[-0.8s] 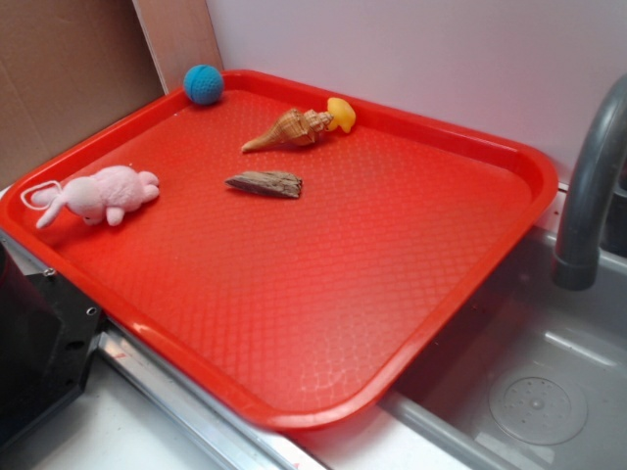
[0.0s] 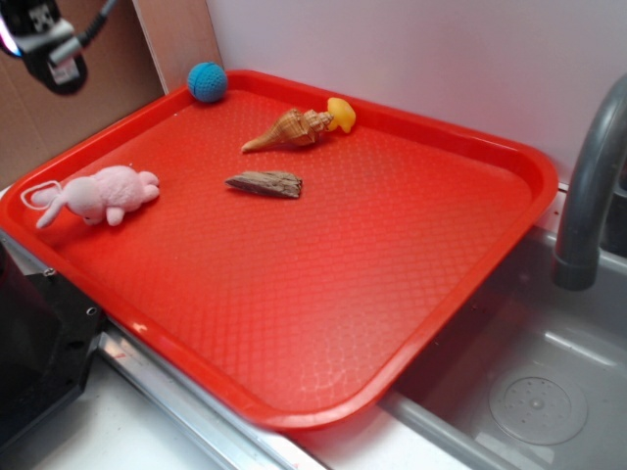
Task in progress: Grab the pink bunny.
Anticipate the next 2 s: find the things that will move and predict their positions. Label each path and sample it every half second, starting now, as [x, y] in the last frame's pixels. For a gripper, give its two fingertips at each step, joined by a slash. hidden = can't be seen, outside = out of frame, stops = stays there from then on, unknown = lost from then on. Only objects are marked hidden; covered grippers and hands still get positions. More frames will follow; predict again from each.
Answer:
pink plush bunny: [101, 195] [101, 195] [100, 197] [101, 191] [103, 168]
robot's right gripper: [29, 55]/[71, 83] [69, 158]/[107, 190] [87, 192]/[122, 218] [92, 197]/[117, 215] [111, 105]/[145, 123]

